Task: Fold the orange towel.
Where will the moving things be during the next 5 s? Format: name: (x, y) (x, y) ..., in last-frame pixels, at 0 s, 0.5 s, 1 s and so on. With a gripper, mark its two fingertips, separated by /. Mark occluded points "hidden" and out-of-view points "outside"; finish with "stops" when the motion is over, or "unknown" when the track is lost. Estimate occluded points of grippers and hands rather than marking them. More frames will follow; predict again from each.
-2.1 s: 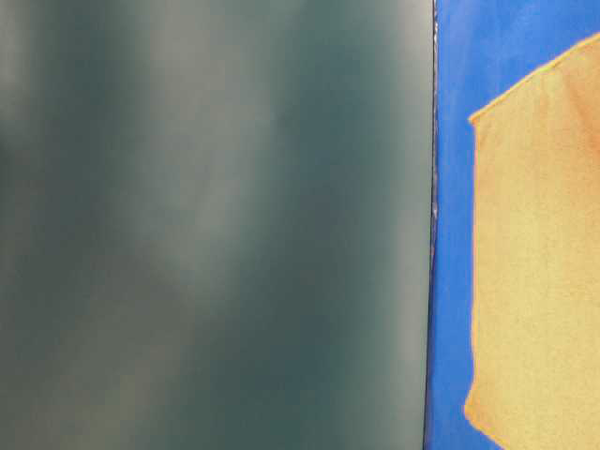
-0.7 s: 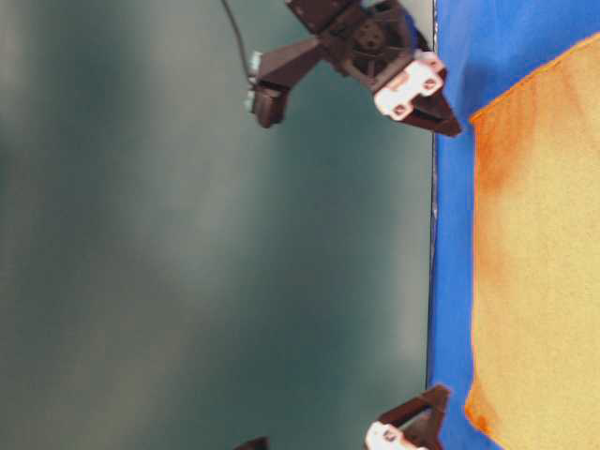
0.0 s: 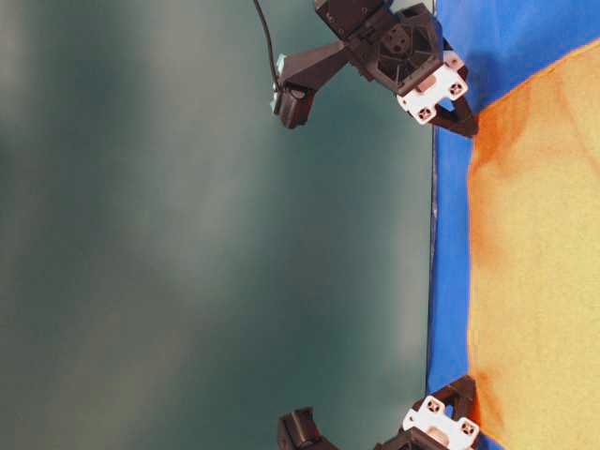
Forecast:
orange towel: (541, 260) (535, 259) (528, 258) (528, 254) (551, 242) (566, 236) (566, 243) (566, 243) (567, 244) (555, 244) (533, 241)
left gripper: (473, 382)/(468, 376) (459, 391)/(454, 386) (445, 400)/(440, 395) (434, 408)/(428, 403) outside outside outside outside (562, 442)/(531, 442) (530, 442)/(505, 441) (478, 442)/(461, 439)
right gripper: (476, 131)/(472, 136) (461, 124)/(457, 129) (447, 117)/(442, 122) (444, 102)/(439, 107) (493, 63)/(488, 69) (555, 49)/(546, 57) (572, 51)/(547, 62) (518, 68)/(505, 77) (528, 84)/(518, 90) (525, 87)/(514, 93) (479, 83)/(470, 90)

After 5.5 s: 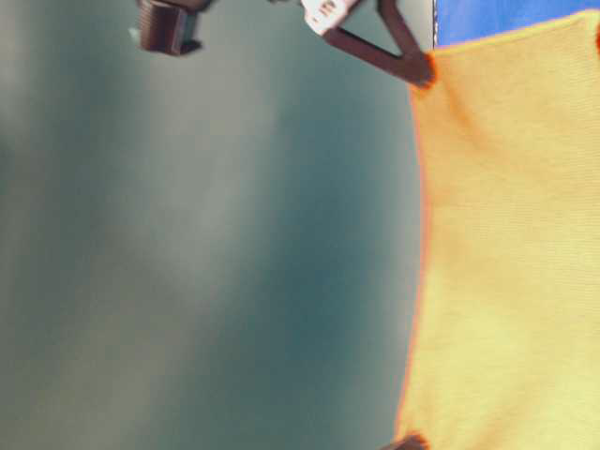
orange towel: (511, 238) (494, 237) (473, 250) (459, 183) (460, 114) (488, 43) (511, 87) (531, 125) (535, 138) (539, 152) (542, 162)
left gripper: (425, 442)/(417, 436) (408, 448)/(401, 445) (392, 381)/(381, 375) (350, 159)/(336, 150) (360, 44)/(344, 37) outside outside (588, 172)/(585, 158) (533, 264)/(527, 252) (478, 357)/(469, 346) (418, 434)/(406, 425)
right gripper: (431, 79)/(425, 86) (395, 73)/(388, 78) (369, 100)/(363, 106) (322, 165)/(316, 171) (334, 157)/(328, 164) (345, 71)/(340, 77) (389, 135)/(383, 141) (419, 178)/(413, 184) (404, 145)/(397, 151) (388, 111)/(381, 118) (362, 60)/(355, 67)

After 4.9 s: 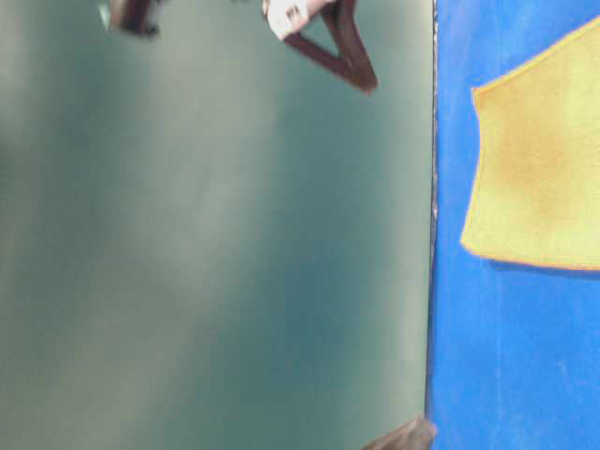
orange towel: (542, 162) (542, 162) (542, 162) (542, 162) (542, 162) (541, 161) (531, 162) (522, 163) (514, 159) (523, 144) (558, 134)
left gripper: (435, 428)/(424, 418) (384, 442)/(370, 433) (391, 386)/(379, 378) (432, 261)/(424, 254) (500, 215)/(494, 207) (490, 218)/(483, 213) (472, 219)/(465, 213) (448, 220)/(441, 215) (435, 215)/(428, 210) (471, 208)/(462, 202) (564, 215)/(558, 208)
right gripper: (376, 85)/(369, 93) (338, 11)/(329, 17) (357, 27)/(349, 33) (414, 84)/(408, 90) (490, 112)/(483, 117) (488, 112)/(482, 118) (463, 112)/(458, 118) (443, 112)/(438, 117) (428, 99)/(422, 104) (444, 59)/(438, 65) (521, 34)/(514, 41)

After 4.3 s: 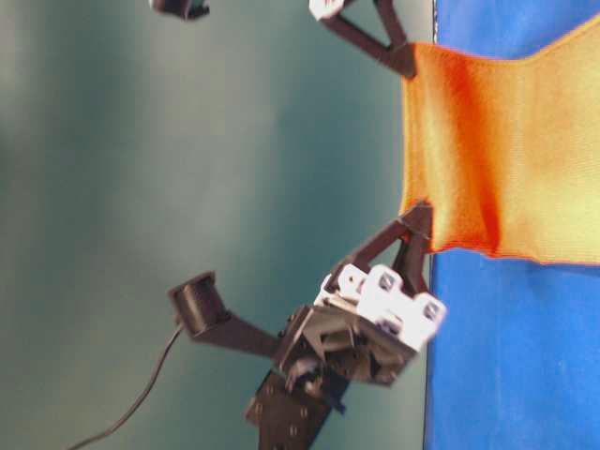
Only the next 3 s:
orange towel: (506, 150) (553, 133) (566, 136) (566, 148) stops
left gripper: (431, 206)/(423, 201) (545, 210)/(535, 203) (598, 223)/(598, 218) (569, 262)/(533, 249) (391, 398)/(371, 385) outside outside
right gripper: (415, 72)/(410, 78) (498, 34)/(491, 40) (563, 36)/(556, 43) (566, 21)/(543, 34) outside outside outside

